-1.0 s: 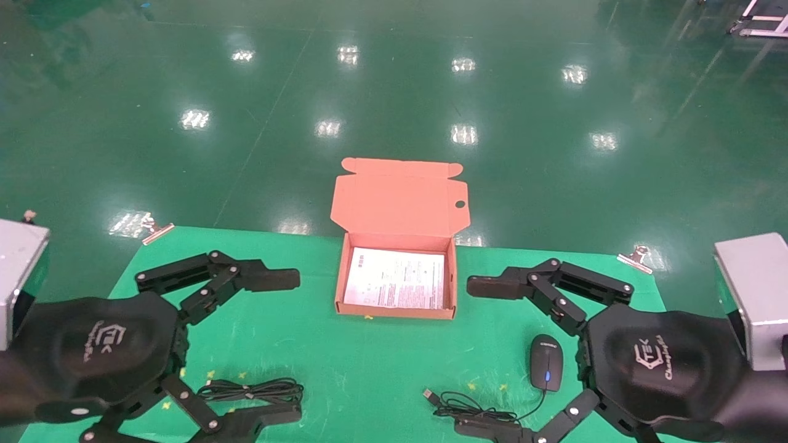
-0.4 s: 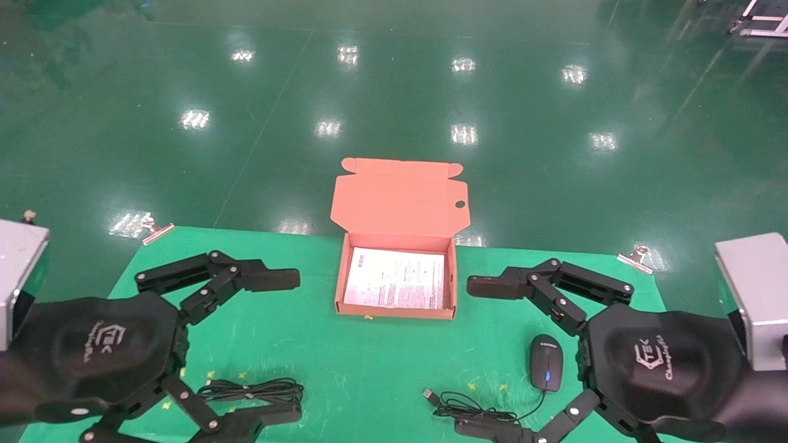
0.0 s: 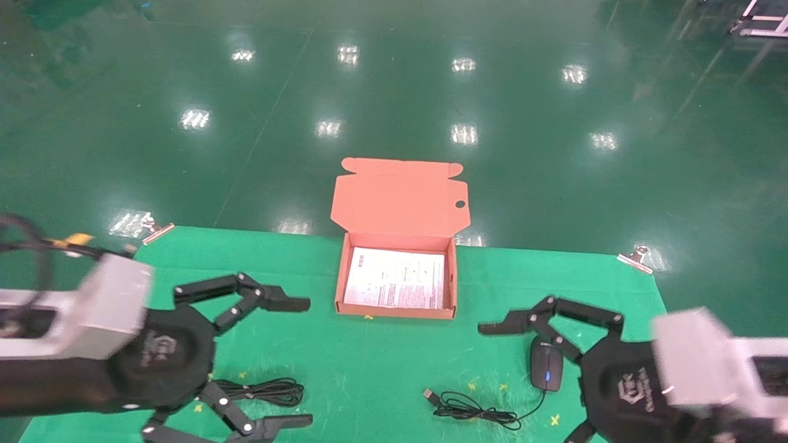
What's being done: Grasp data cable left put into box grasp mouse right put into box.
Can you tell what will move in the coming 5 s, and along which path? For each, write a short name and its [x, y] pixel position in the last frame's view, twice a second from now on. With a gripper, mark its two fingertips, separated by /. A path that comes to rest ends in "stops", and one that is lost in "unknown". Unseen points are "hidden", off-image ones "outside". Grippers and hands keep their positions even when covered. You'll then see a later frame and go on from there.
coiled black data cable: [250, 391] [250, 391] [250, 391] [250, 391] [250, 391] [250, 391] [250, 391] [250, 390] [252, 370] [264, 267] [292, 163]
black wired mouse: [545, 362] [545, 362] [545, 362] [545, 362] [545, 362] [545, 362] [545, 362] [545, 362] [547, 353] [531, 290] [438, 184]
robot's left gripper: [303, 416]/[305, 324] [281, 409]/[294, 341] [251, 412]/[270, 357] [237, 426]/[247, 373] [239, 423]/[241, 374] [242, 421]/[242, 374] [244, 416]/[244, 378] [246, 407]/[246, 388] [247, 390]/[247, 383] [261, 276]/[261, 270] [289, 173]/[288, 167]
robot's right gripper: outside/[485, 352] outside/[513, 383] [560, 437]/[531, 380] [541, 441]/[522, 386] outside/[497, 391] outside/[490, 393] [499, 439]/[490, 398] [495, 428]/[490, 408] [496, 403]/[495, 398] [504, 256]/[504, 253] [447, 126]/[447, 122]

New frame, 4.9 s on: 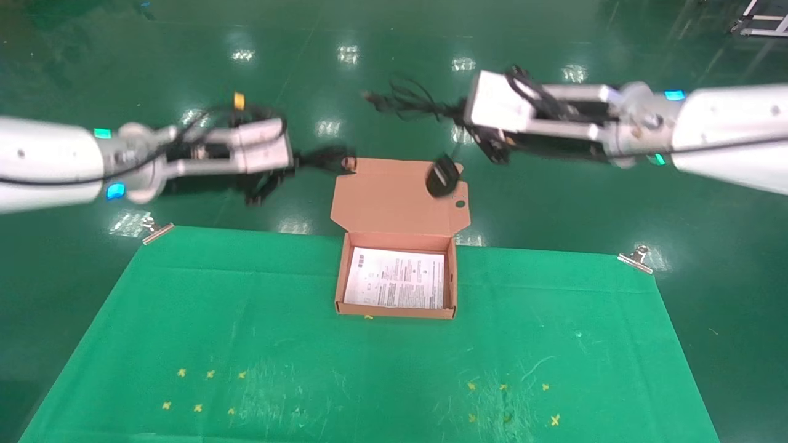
coiled black data cable: [299, 160] [265, 174] [231, 189] [204, 201] [206, 201] [240, 215] [351, 251] [396, 260] [398, 262] [393, 270] [393, 271]
black wired mouse: [442, 177] [422, 209] [402, 241] [386, 270] [387, 282] [392, 292] stops
robot's left gripper: [286, 186]/[285, 180] [282, 168]/[281, 161] [228, 200]/[227, 195] [198, 213]/[196, 207] [197, 213]/[196, 208] [236, 227]/[235, 221] [339, 256]/[338, 251] [382, 267]/[382, 262] [386, 268]/[385, 262] [374, 226]/[370, 209] [359, 248]/[346, 213]
robot's right gripper: [457, 140]/[457, 137] [427, 132]/[428, 129] [399, 185]/[400, 182] [382, 225]/[382, 222] [401, 255]/[401, 252] [407, 248]/[409, 241] [471, 218]/[479, 194] [513, 226]/[531, 179] [516, 228]/[536, 174] [525, 199]/[542, 141] [514, 239]/[527, 181]

